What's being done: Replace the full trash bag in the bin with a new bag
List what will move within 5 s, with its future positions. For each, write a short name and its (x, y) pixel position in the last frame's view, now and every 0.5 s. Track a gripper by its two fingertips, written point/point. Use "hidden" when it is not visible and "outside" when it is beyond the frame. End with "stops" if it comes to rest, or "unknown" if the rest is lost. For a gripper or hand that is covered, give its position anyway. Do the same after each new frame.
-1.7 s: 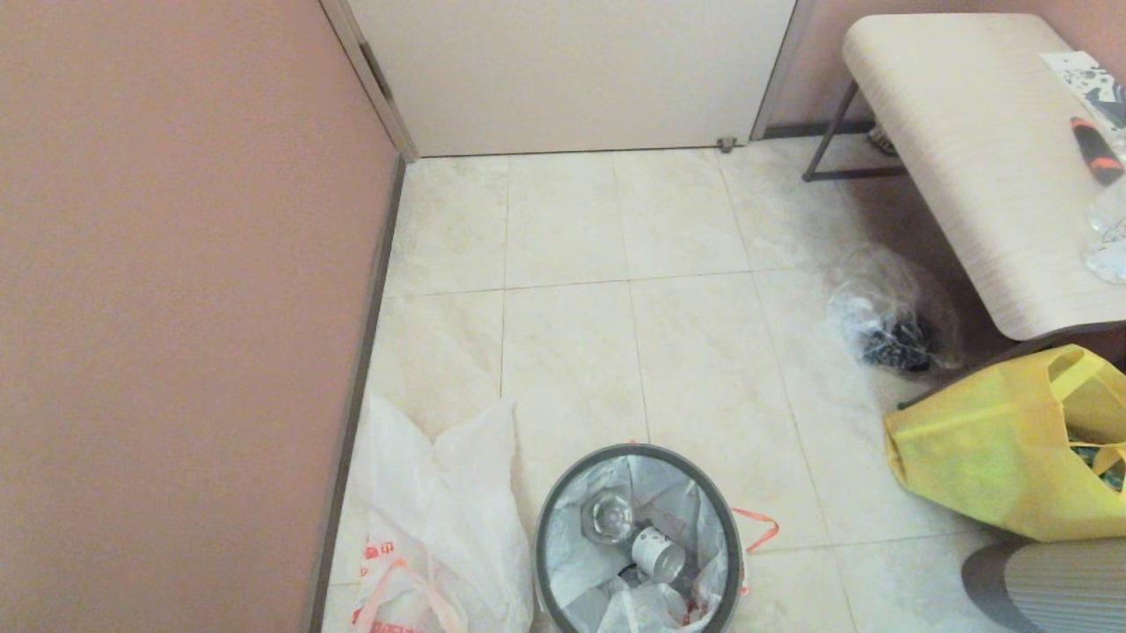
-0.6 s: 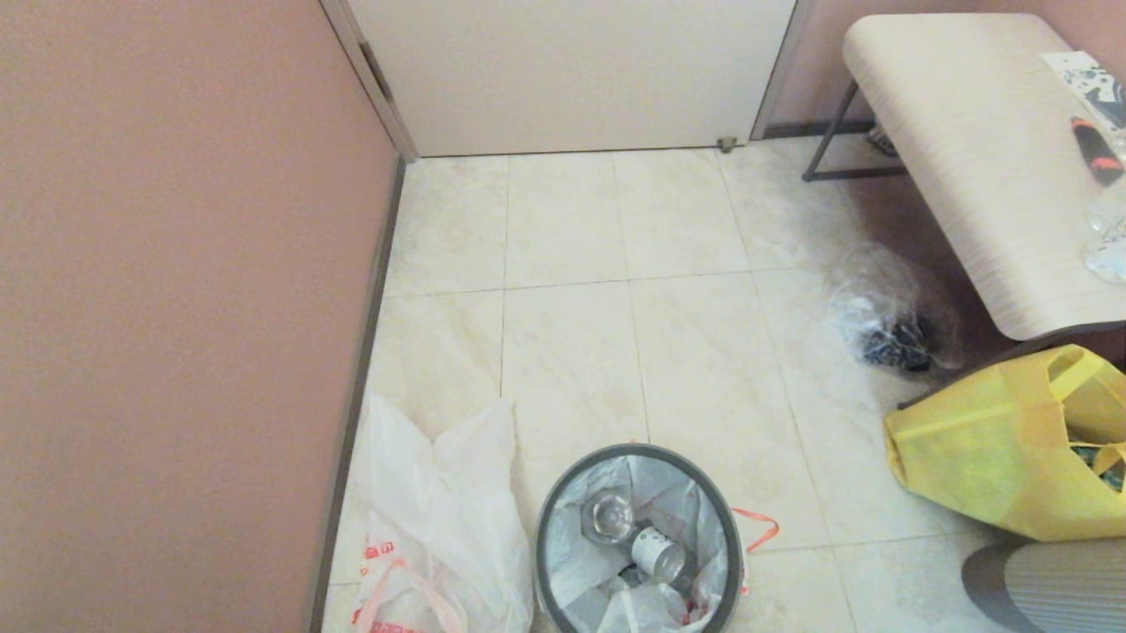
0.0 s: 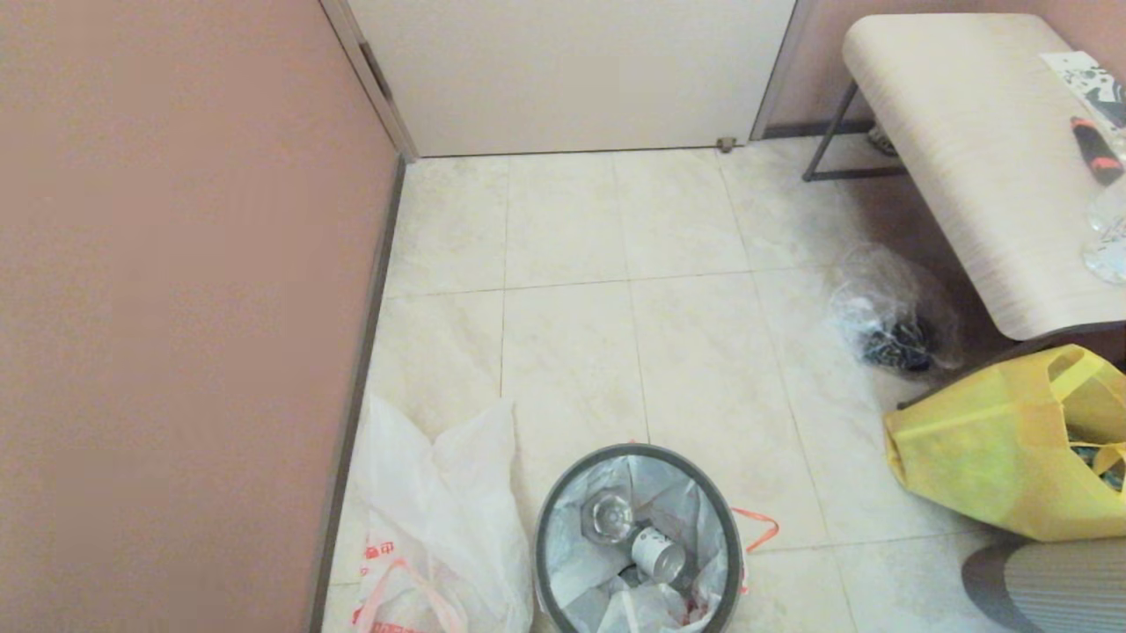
robot's right gripper: outside outside (921, 462)/(923, 461) (799, 503)/(801, 502) (724, 513)/(767, 495) (719, 527)/(758, 507) (735, 520)/(736, 519) (731, 513)/(732, 513) (728, 517)/(730, 516) (761, 528)/(763, 526) (751, 513)/(774, 501)

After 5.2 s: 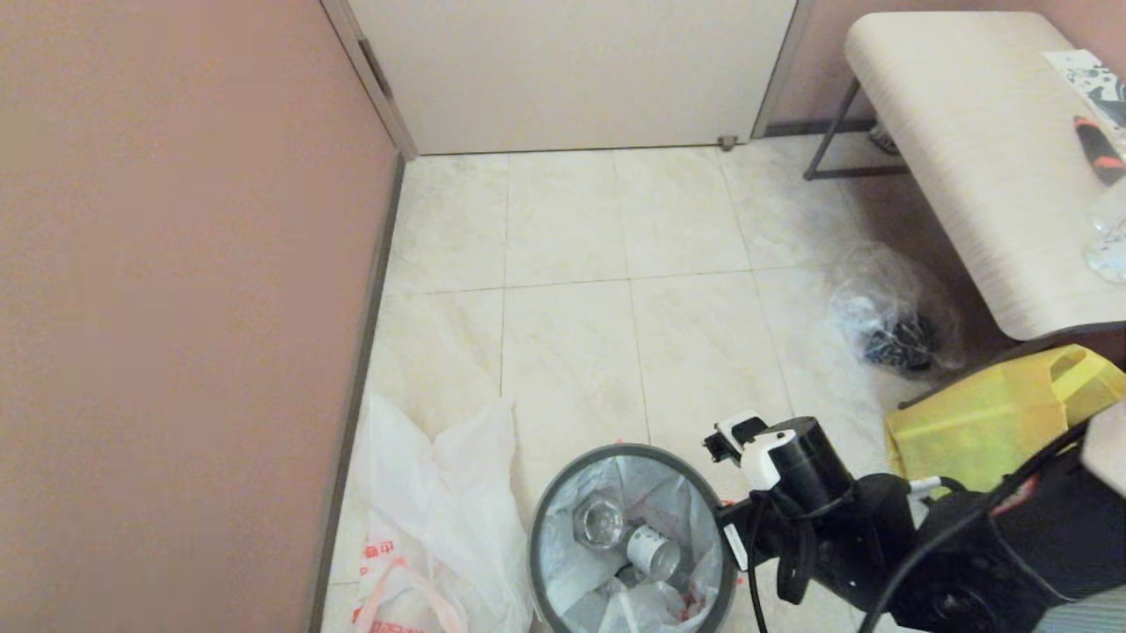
gray bin rim ring: (633, 545) (633, 545) (635, 551) (621, 557) (626, 546) (682, 542) (802, 531) (933, 518) (866, 539) (790, 556) (781, 557)
robot's right gripper: (722, 503)/(762, 485) (714, 506)/(771, 480) (732, 504)/(733, 503) (710, 502)/(711, 501) (718, 494)/(719, 493) (753, 502)/(755, 501) (939, 472)/(942, 471) (1075, 490)/(1079, 490) (968, 515)/(970, 515) (895, 540)/(936, 531) (904, 537)/(919, 533)

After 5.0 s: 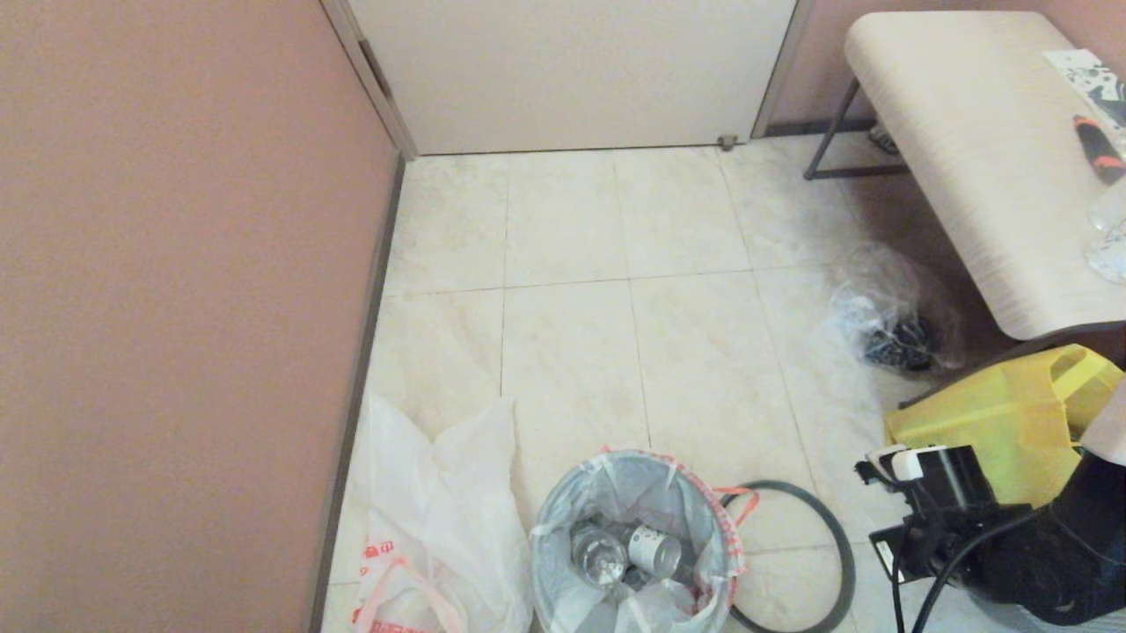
robot's right gripper: (904, 537)/(919, 533) (904, 516)/(906, 515) (889, 500)/(890, 500) (824, 496)/(869, 490) (772, 489)/(833, 480) (758, 485)/(826, 473) (747, 496)/(817, 482) (736, 506)/(803, 486) (752, 489)/(808, 472) (775, 473)/(777, 473) (767, 484)/(768, 483)

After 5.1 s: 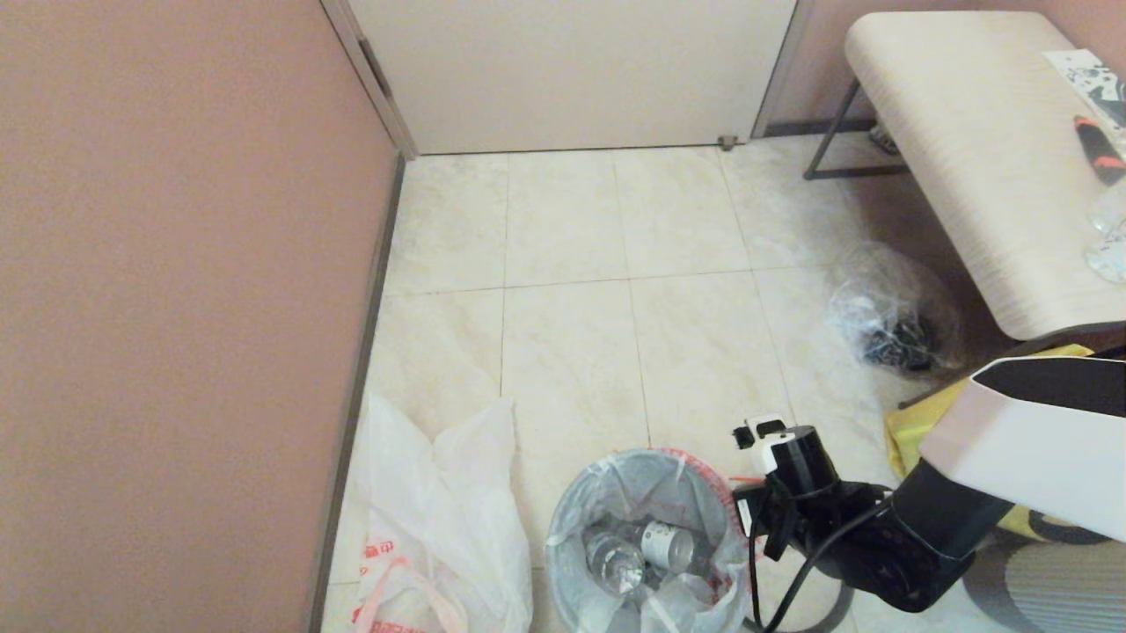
robot's left gripper: outside outside outside outside outside outside outside outside (138, 569)/(140, 570) (443, 548)/(451, 553) (526, 525)/(566, 545)
robot's right gripper: (765, 484)/(767, 484) (750, 478)/(751, 478) (729, 497)/(731, 497) (696, 512)/(697, 512) (667, 542)/(668, 541) (673, 516)/(674, 515) (684, 492)/(685, 491) (691, 492)/(692, 491) (693, 498)/(694, 497) (705, 495)/(706, 494) (707, 497)/(708, 497)

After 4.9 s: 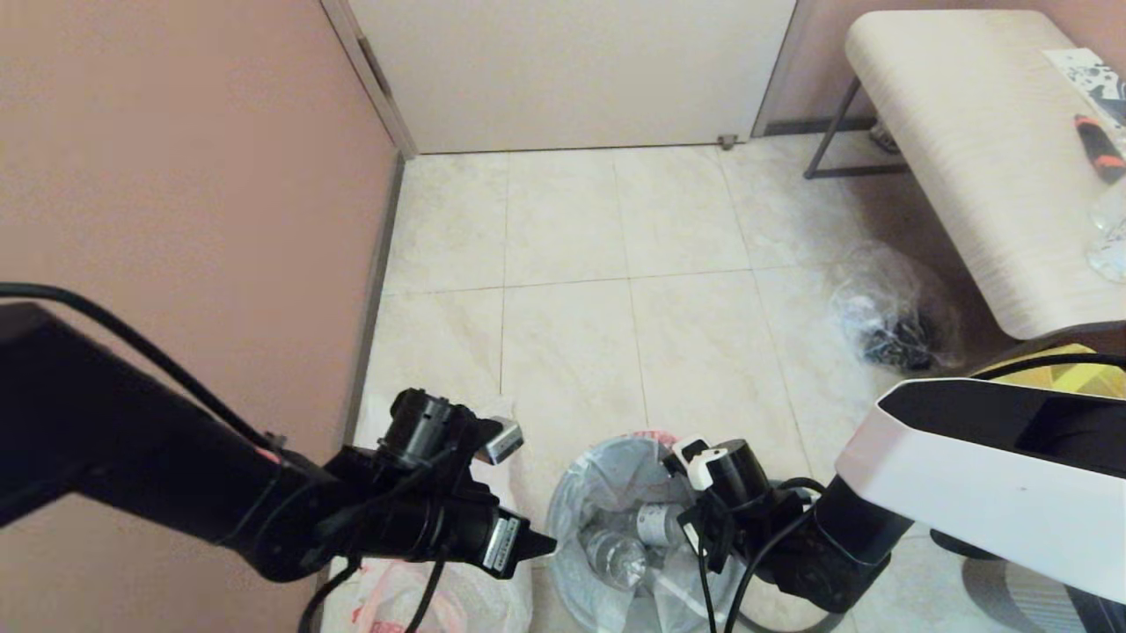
robot's left gripper: (517, 526)/(552, 545) (529, 515)/(576, 535) (560, 529)/(566, 531) (567, 529)/(572, 532) (568, 529)/(574, 531) (572, 522)/(578, 524) (575, 516)/(581, 519) (565, 503)/(571, 506) stops
robot's right gripper: (708, 497)/(709, 496) (708, 498)/(710, 497) (704, 505)/(706, 504) (702, 501)/(703, 500) (688, 487)/(689, 487) (673, 470)/(675, 469) (658, 463)/(659, 463) (667, 456)/(669, 456) (673, 454)/(675, 454) (660, 452)/(661, 452) (648, 443)/(650, 443)

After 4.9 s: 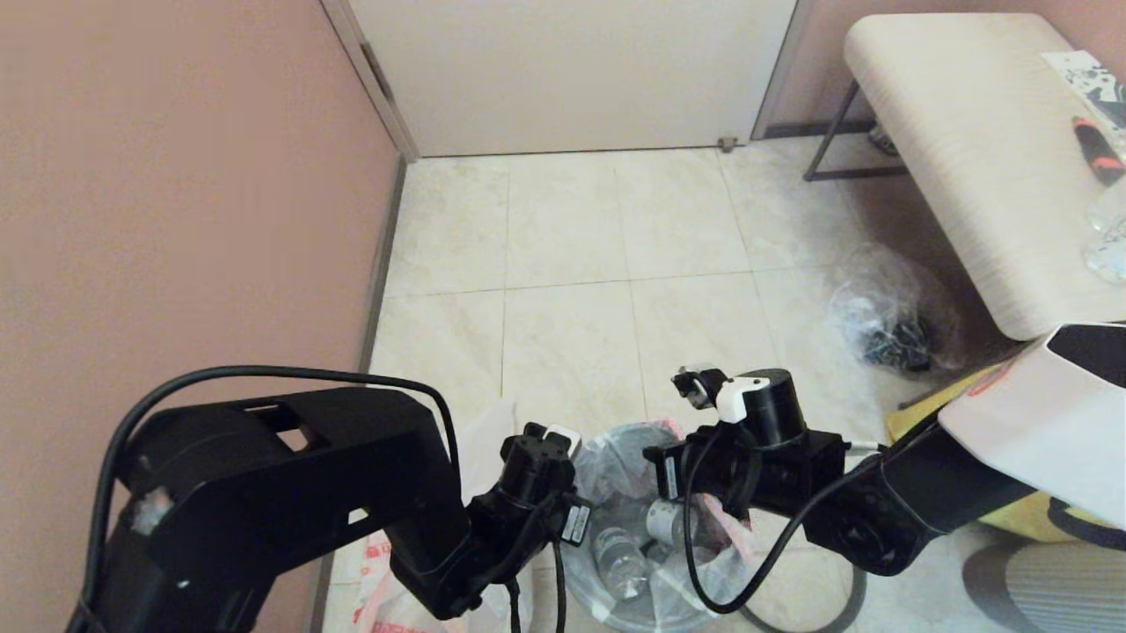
filled white drawstring trash bag: (655, 527) (644, 534) (639, 536) (636, 535) (635, 535) (632, 524) (656, 478) (704, 415) (757, 350) (811, 285) (816, 293)
robot's left gripper: (561, 504)/(567, 506) (563, 504)/(568, 506) (562, 501)/(567, 503) (552, 491)/(573, 499) (542, 482)/(589, 505) (499, 564)/(501, 565) (499, 592)/(501, 593) (505, 599)/(506, 600) stops
robot's right gripper: (649, 445)/(651, 445) (638, 431)/(639, 430) (628, 421)/(630, 420) (629, 422)/(630, 421) (649, 430)/(650, 429) (650, 417)/(652, 416) (697, 243)/(699, 242) outside outside (991, 8)/(994, 8) (905, 226)/(906, 226)

